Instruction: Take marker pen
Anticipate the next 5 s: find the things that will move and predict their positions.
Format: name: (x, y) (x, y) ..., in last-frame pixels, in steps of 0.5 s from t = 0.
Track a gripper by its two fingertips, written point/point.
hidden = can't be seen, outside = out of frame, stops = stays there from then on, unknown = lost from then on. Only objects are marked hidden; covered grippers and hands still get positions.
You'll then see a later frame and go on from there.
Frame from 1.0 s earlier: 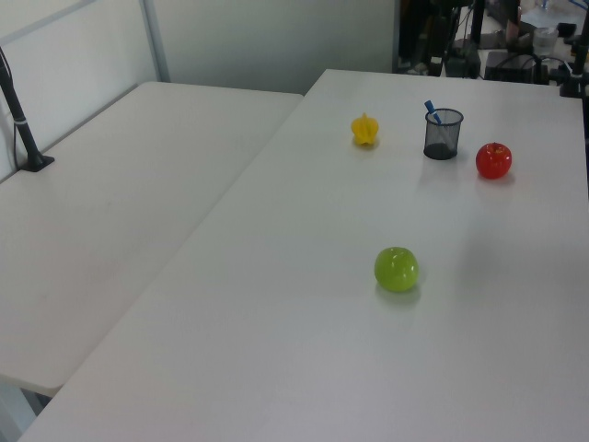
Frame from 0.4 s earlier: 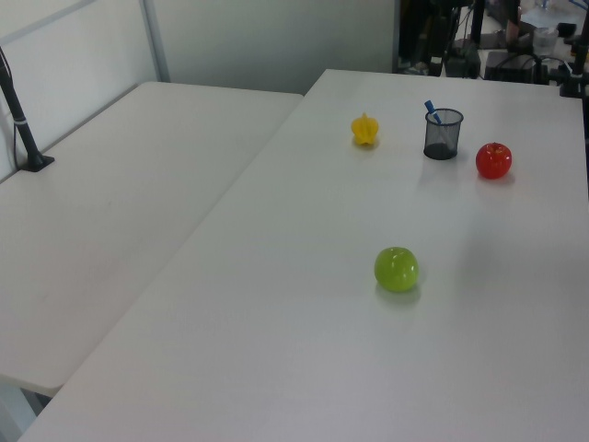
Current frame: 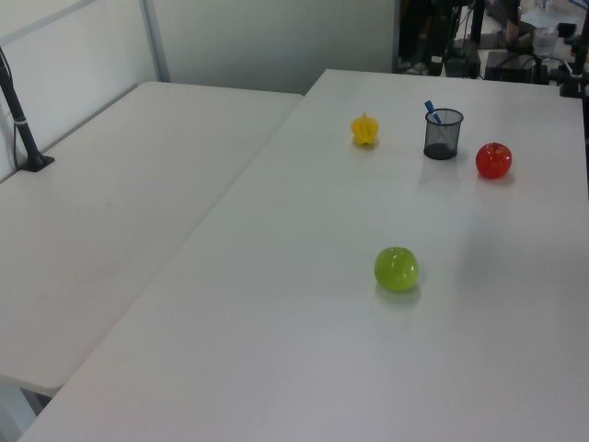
blue and white marker pen: (440, 127) (440, 127) (440, 127) (440, 127) (440, 127) (440, 127) (440, 127) (440, 127) (442, 125) (442, 98) (434, 67)
gripper: (442, 59)/(434, 74) (446, 48)/(435, 62) (446, 24)/(430, 38) (447, 32)/(429, 48) (443, 52)/(428, 65) (435, 76)/(425, 86) (436, 87)/(427, 97) (433, 99)/(425, 109) (431, 103)/(429, 107) (429, 79)/(426, 83) (431, 24)/(428, 27)

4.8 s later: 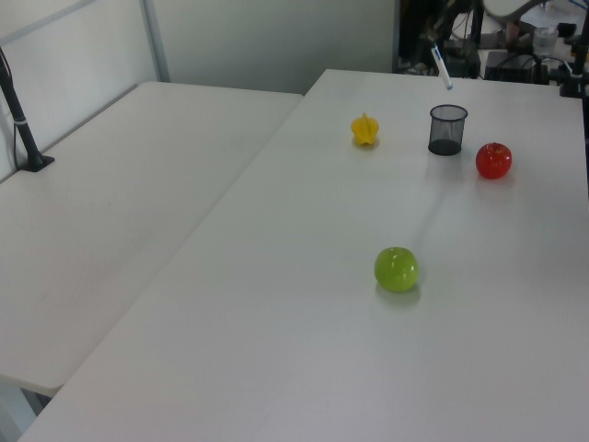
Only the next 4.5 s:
blue and white marker pen: (440, 64) (425, 72) (400, 136) (376, 189) (359, 214) (349, 230) (344, 243) stops
gripper: (432, 37)/(428, 40) (414, 43)/(411, 46) (381, 97)/(378, 99) (362, 166)/(358, 168) (346, 191)/(342, 194) (334, 199)/(329, 203) (340, 193)/(323, 205) (347, 161)/(329, 174) (394, 124)/(376, 136) (445, 76)/(427, 86)

